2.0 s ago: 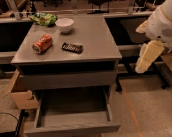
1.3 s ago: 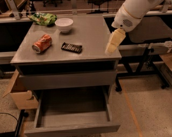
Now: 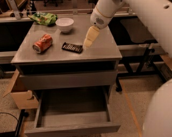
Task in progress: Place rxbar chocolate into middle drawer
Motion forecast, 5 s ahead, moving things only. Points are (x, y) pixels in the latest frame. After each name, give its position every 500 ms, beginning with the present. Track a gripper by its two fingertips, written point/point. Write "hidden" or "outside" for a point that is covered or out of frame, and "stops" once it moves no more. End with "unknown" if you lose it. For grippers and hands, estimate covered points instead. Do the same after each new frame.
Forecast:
robot gripper with yellow fingers: (85, 48)/(93, 24) (78, 50)/(86, 27) (71, 52)/(79, 29) (66, 53)/(74, 32) (66, 54)/(73, 33) (66, 55)/(73, 34) (67, 56)/(72, 36) (67, 55)/(72, 39) (68, 52)/(72, 41) (70, 49)/(72, 42) (69, 49)/(71, 42)

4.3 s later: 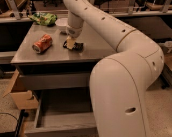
black rxbar chocolate bar: (73, 45) (72, 46) (72, 46) (70, 54) (69, 66) (69, 80) (69, 85) (70, 93) (71, 101) (73, 105) (74, 107)
robot gripper with yellow fingers: (70, 49)/(72, 42) (69, 49)/(71, 42) (69, 49)/(71, 42) (67, 58)/(69, 50) (66, 70)/(68, 62) (66, 85)/(68, 76) (66, 90)/(68, 81) (68, 98)/(69, 89) (69, 105)/(69, 97) (71, 109)/(71, 101) (72, 111)/(72, 104)

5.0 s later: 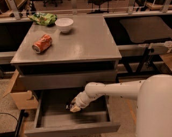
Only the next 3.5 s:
black rxbar chocolate bar: (74, 107) (75, 108) (75, 109) (75, 111) (76, 115) stops
robot gripper with yellow fingers: (72, 111)/(72, 104) (73, 113)/(73, 105) (73, 113)/(73, 106) (72, 115)/(73, 106) (72, 118)/(73, 105) (76, 121)/(78, 98) (80, 118)/(85, 94) (84, 117)/(91, 93)

